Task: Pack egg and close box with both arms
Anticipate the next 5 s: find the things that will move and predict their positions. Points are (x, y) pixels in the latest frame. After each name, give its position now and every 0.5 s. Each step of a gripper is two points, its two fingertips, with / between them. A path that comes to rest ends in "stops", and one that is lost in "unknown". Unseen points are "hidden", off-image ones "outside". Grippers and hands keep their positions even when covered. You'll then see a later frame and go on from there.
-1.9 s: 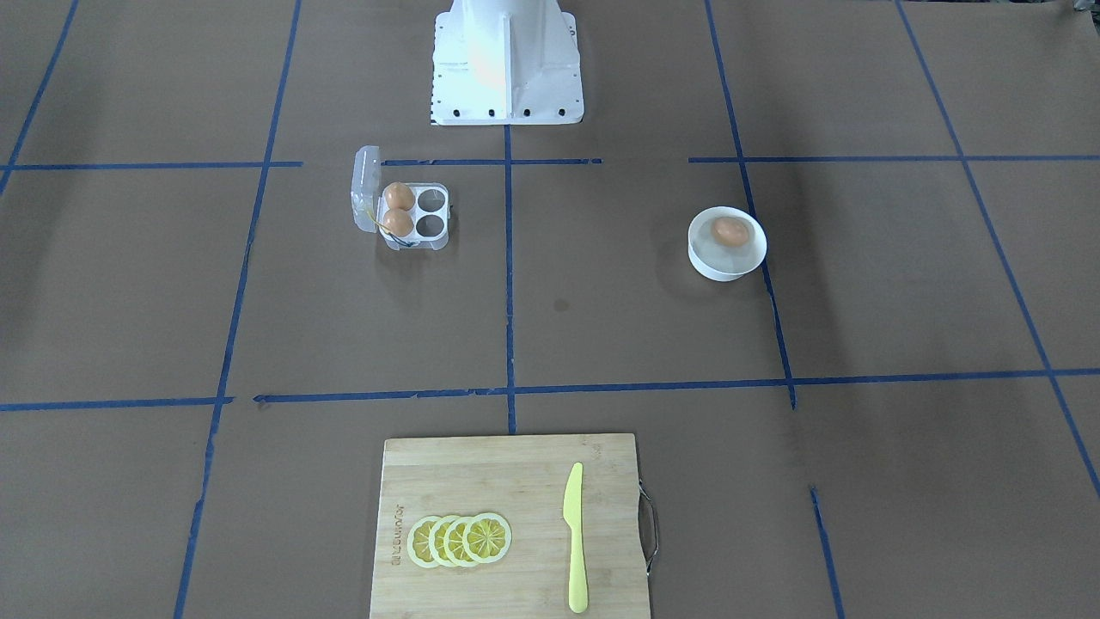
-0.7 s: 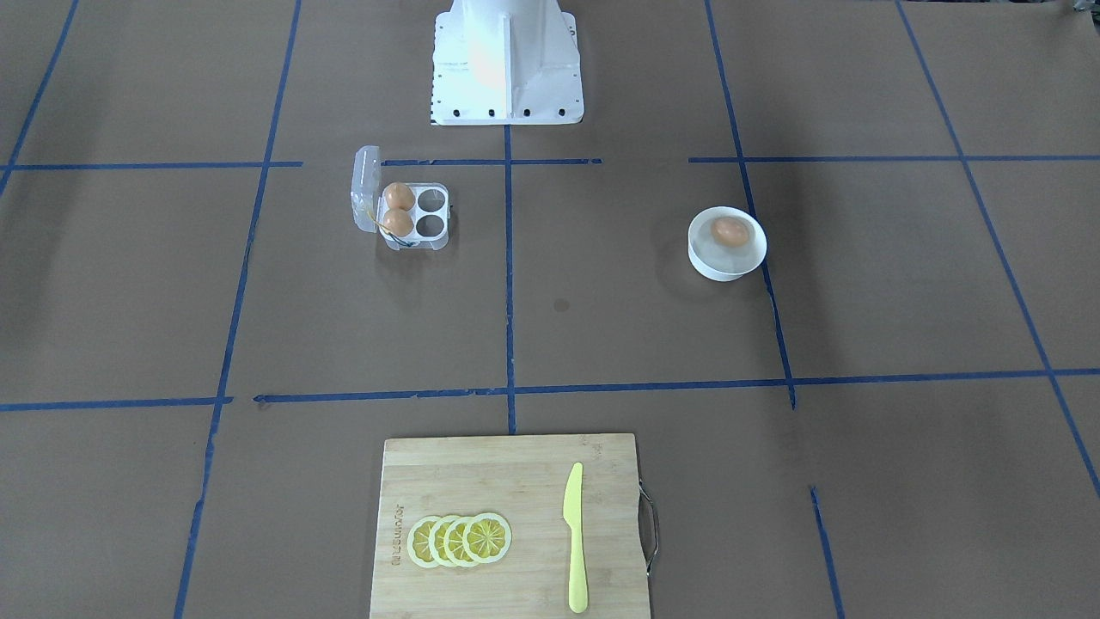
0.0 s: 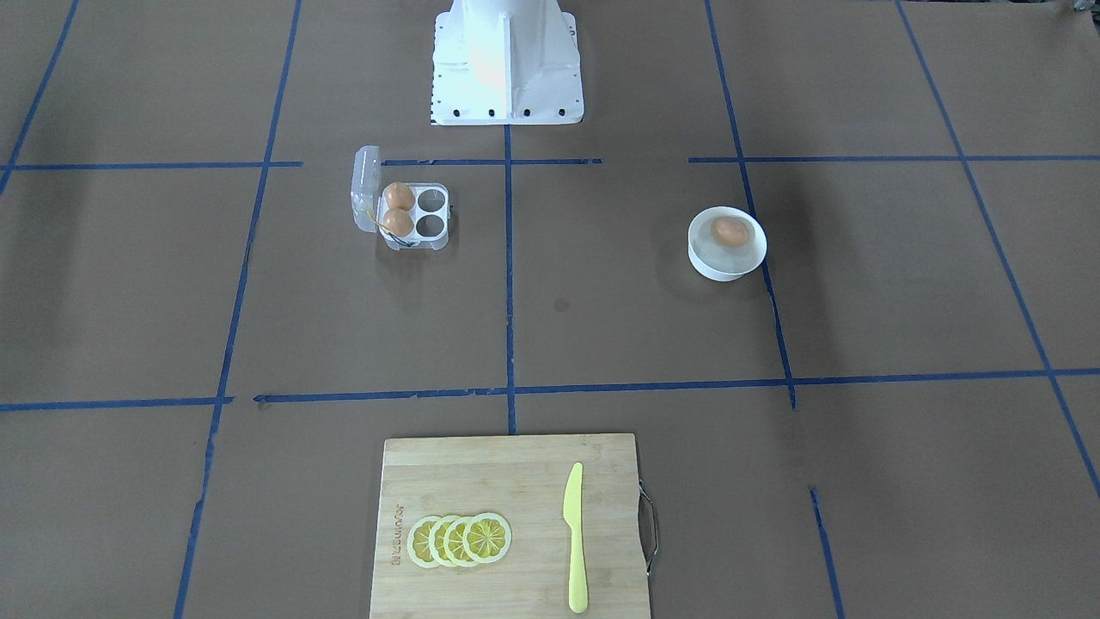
robot's left gripper: outside outside/(1093, 251) (972, 279)/(911, 234) (851, 261)/(797, 220) (790, 243)/(758, 214) (762, 241)/(732, 213) (753, 248)/(727, 223) (744, 249)/(718, 224) (737, 248)/(711, 223) stops

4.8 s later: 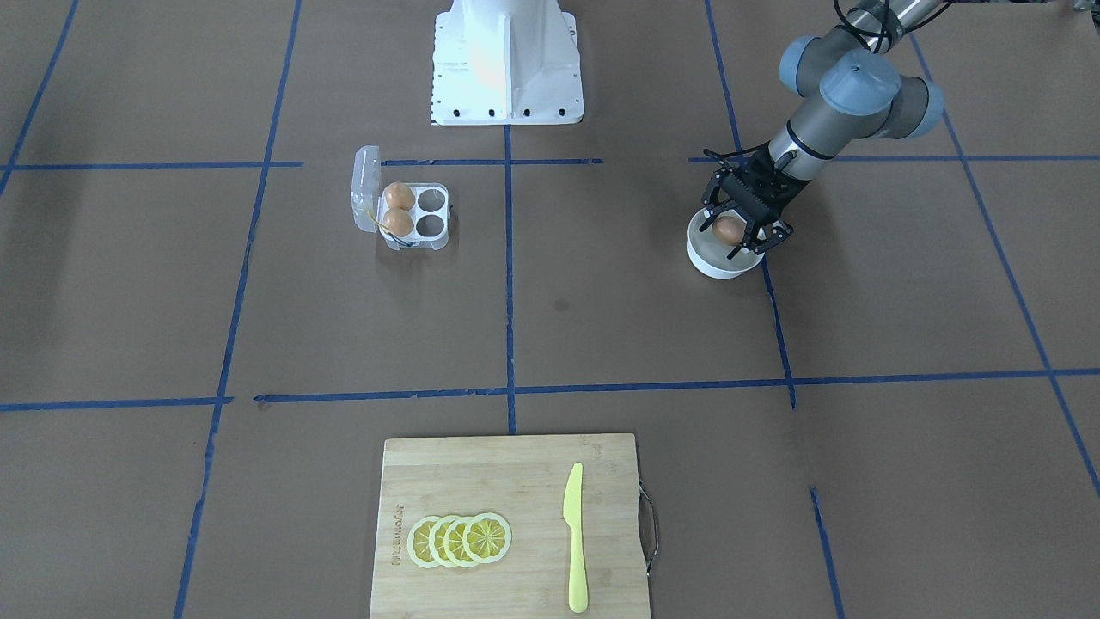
brown egg: (729, 229) (734, 231) (737, 233) (739, 234) (742, 234) (745, 235) (738, 235) (702, 232) (666, 228) (597, 211) (501, 183)
robot's left gripper: (729, 255)/(704, 230) (735, 255)/(709, 231) (746, 256)/(717, 229) (747, 254)/(718, 226) (748, 254)/(718, 225) (749, 253)/(721, 227) (753, 263)/(723, 237) (730, 273)/(697, 245) (677, 257)/(640, 228) (577, 213)/(547, 183) (473, 180)/(445, 154)

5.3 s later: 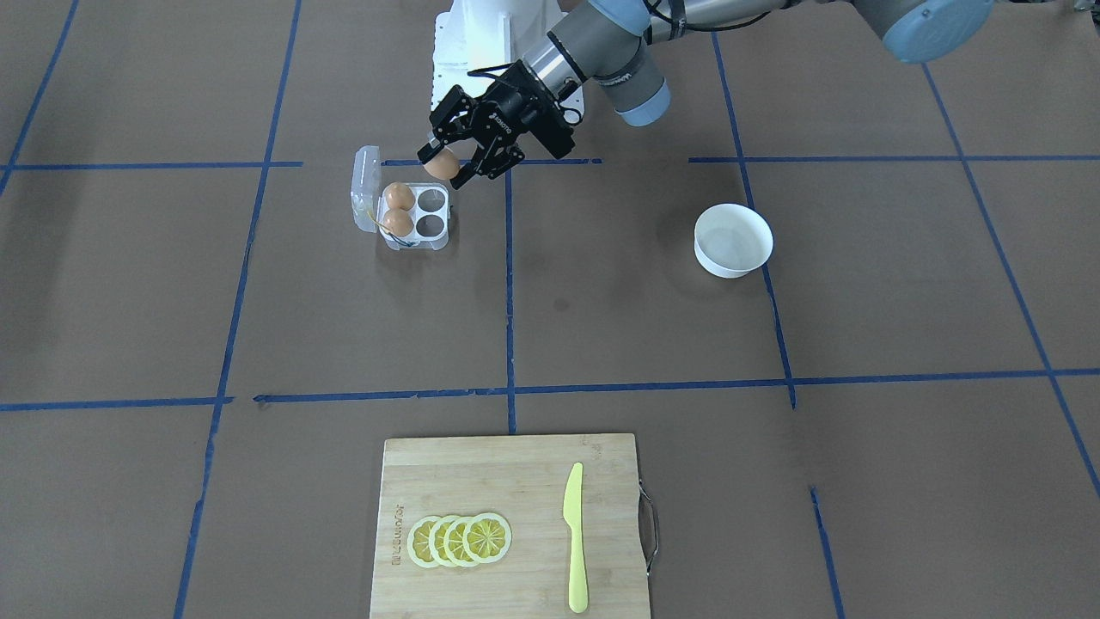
brown egg: (440, 165) (437, 170) (433, 175) (430, 181) (428, 195) stops
robot's left gripper: (447, 186)/(418, 164) (437, 197)/(408, 179) (438, 199)/(409, 180) (439, 199)/(410, 180) (447, 200)/(410, 176) (451, 198)/(406, 166) (529, 225)/(474, 194) (738, 305)/(664, 282) (1002, 318)/(920, 309) outside outside

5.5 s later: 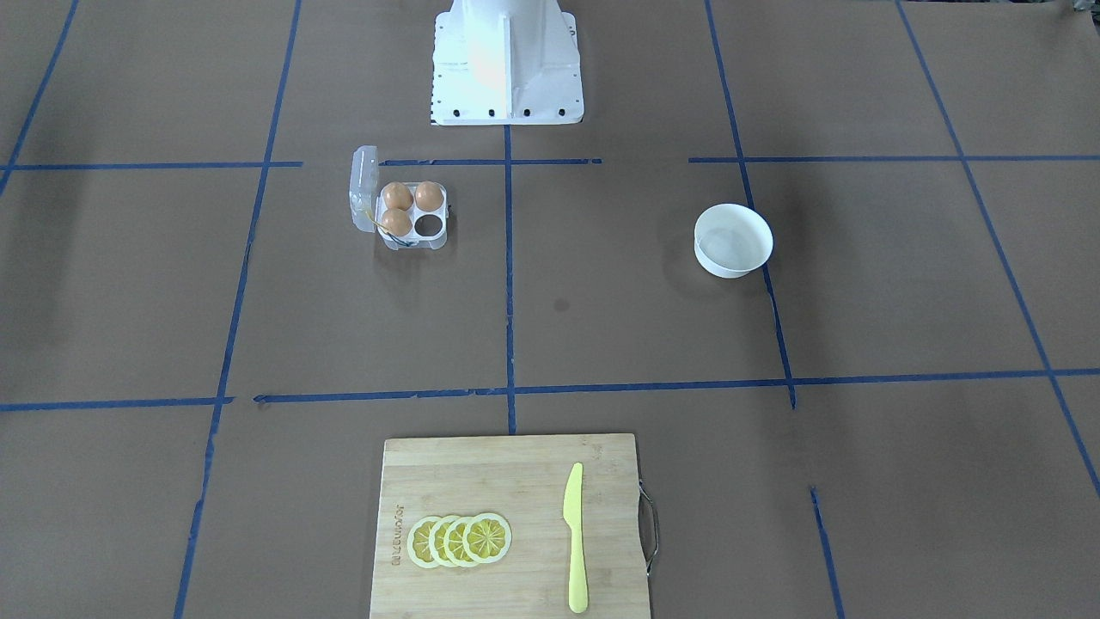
robot's right gripper: outside (92, 238)/(71, 239) (280, 225)/(274, 225) (408, 195)/(402, 196) (407, 171)/(401, 171) (323, 179)/(317, 180) (345, 172)/(338, 173) (400, 171)/(394, 172) (372, 185)/(363, 187) (221, 213)/(207, 215) outside

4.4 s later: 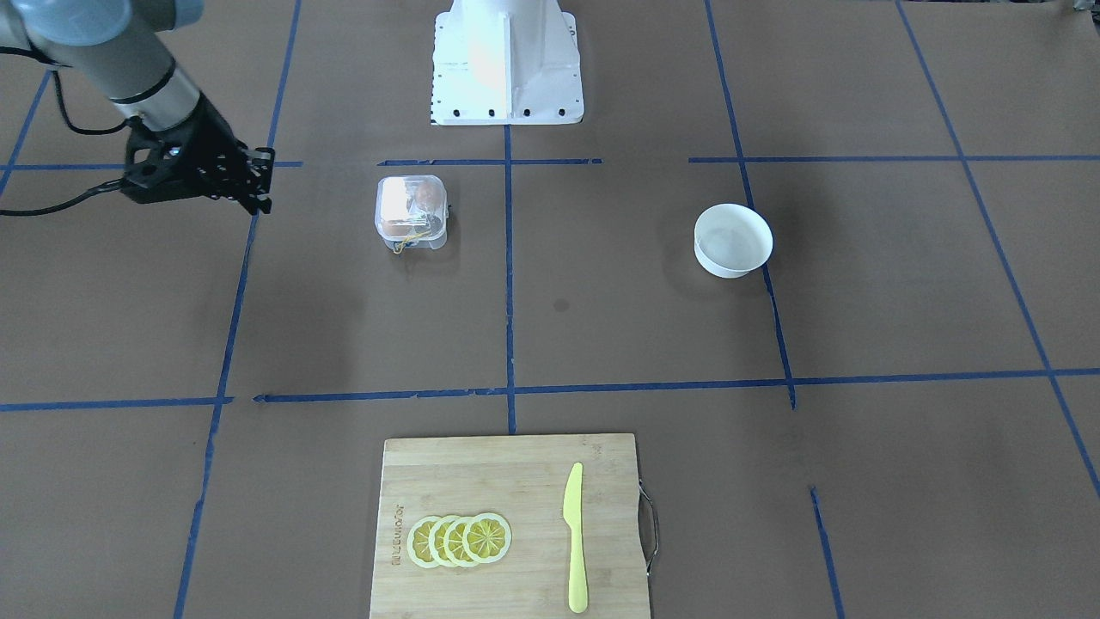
robot's right gripper: (274, 207)/(262, 208) (54, 239)/(35, 242) outside outside outside outside outside outside stops

